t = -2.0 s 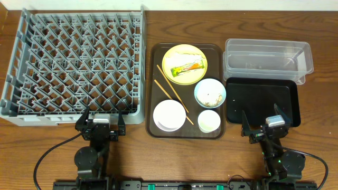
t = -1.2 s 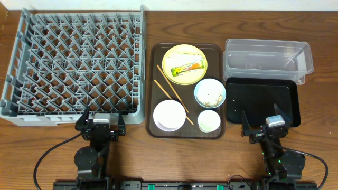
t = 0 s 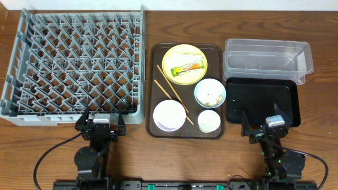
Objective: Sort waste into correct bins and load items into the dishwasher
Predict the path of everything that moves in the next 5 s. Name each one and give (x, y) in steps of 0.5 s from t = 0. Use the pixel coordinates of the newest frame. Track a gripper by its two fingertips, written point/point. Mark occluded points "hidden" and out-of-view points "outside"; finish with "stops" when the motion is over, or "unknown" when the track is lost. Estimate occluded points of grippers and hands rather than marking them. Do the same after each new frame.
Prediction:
robot's right gripper: (243, 111)/(273, 105) (243, 111)/(273, 105) (243, 111)/(273, 105) (244, 110)/(275, 104) (246, 107)/(278, 100) (245, 96)/(277, 85) (237, 49)/(262, 34) (201, 34)/(220, 26) (170, 53)/(187, 44) (178, 45)/(201, 51) (178, 53)/(198, 64)

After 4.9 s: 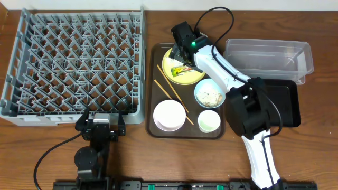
green and orange snack wrapper: (187, 68) (187, 69) (188, 71) (211, 71) (233, 71) (256, 71) hidden hidden (257, 71) stops
crumpled white napkin: (184, 61) (184, 62) (184, 63) (208, 63) (231, 62) (255, 61) hidden hidden (257, 62) stops
robot's right gripper: (178, 53)/(198, 63) (181, 58)/(197, 67) (189, 63)/(189, 63) (203, 33)/(203, 33) (259, 48)/(259, 48) (260, 49)/(268, 66) (249, 25)/(267, 36) (201, 63)/(224, 63) (193, 86)/(210, 81) (194, 97)/(206, 91) (198, 98)/(202, 96)

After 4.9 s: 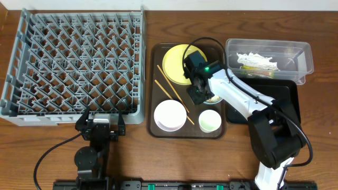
light blue bowl: (210, 90) (211, 90) (211, 87) (212, 84) (233, 84) (251, 85) (257, 88) (264, 91) (261, 95) (264, 92) (266, 89)
rice and food scraps: (210, 94) (211, 94) hidden hidden hidden (255, 93) (262, 102) (269, 110) stops
robot's right gripper: (198, 98)/(202, 96) (198, 99)/(204, 96) (200, 95)/(200, 95) (200, 88)/(200, 88) (221, 80)/(221, 80) (244, 86)/(244, 86) (255, 85)/(255, 85) (267, 89)/(267, 89) (267, 90)/(267, 90) (270, 86)/(270, 86) (272, 84)/(272, 84)

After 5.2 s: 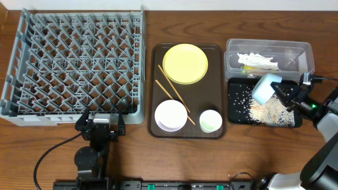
light blue bowl: (266, 88) (266, 87) (229, 68) (215, 64) (207, 64) (204, 72) (203, 88) (201, 98) stops
robot's right gripper: (272, 84)/(272, 84) (271, 81)/(271, 81) (234, 67)/(234, 67) (210, 61)/(210, 61) (197, 64)/(197, 64) (188, 73)/(188, 73) (192, 92)/(192, 92) (188, 100)/(191, 99) (187, 97)/(193, 95) (208, 109)/(219, 107) (213, 121)/(225, 119)

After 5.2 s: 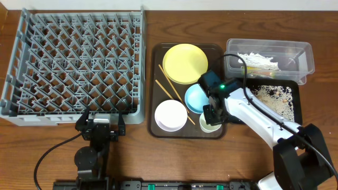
white cup: (211, 121) (209, 121) (200, 98) (190, 75) (179, 59) (166, 71) (159, 85) (154, 91) (152, 93) (145, 88) (136, 81)
robot's left gripper: (88, 108)/(118, 108) (89, 109)/(118, 108) (95, 94)/(119, 89) (138, 77)/(136, 60) (152, 88)/(146, 68) (155, 94)/(153, 78) (156, 95)/(153, 79) (156, 95)/(154, 81) (156, 95)/(154, 82) (156, 94)/(155, 85) (151, 89)/(149, 80)
robot's right gripper: (214, 121)/(220, 120) (217, 122)/(217, 122) (223, 60)/(223, 60) (208, 60)/(208, 60) (180, 58)/(180, 58) (164, 73)/(164, 73) (159, 85)/(159, 85) (155, 90)/(155, 90) (152, 92)/(152, 92) (152, 93)/(153, 90) (179, 68)/(183, 67)

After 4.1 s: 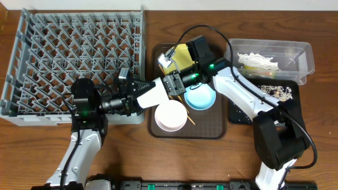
white cup: (152, 93) (143, 86) (134, 79) (127, 76) (124, 84) (121, 93) (122, 98) (122, 103) (125, 104) hidden hidden
robot's left gripper: (156, 94)/(154, 83) (156, 94)/(154, 84) (146, 86)/(144, 78) (123, 72)/(120, 63) (108, 64)/(111, 52) (108, 95)/(123, 84) (107, 101)/(123, 92) (109, 105)/(127, 95) (109, 105)/(128, 94) (120, 86)/(142, 77) (156, 82)/(177, 78)
robot's right gripper: (152, 92)/(152, 92) (152, 92)/(154, 88) (187, 63)/(191, 64) (200, 59)/(217, 52) (212, 60)/(236, 52) (213, 60)/(238, 52) (210, 63)/(234, 54) (210, 64)/(234, 55) (207, 65)/(231, 57) (201, 67)/(225, 64) (226, 53)/(253, 55)

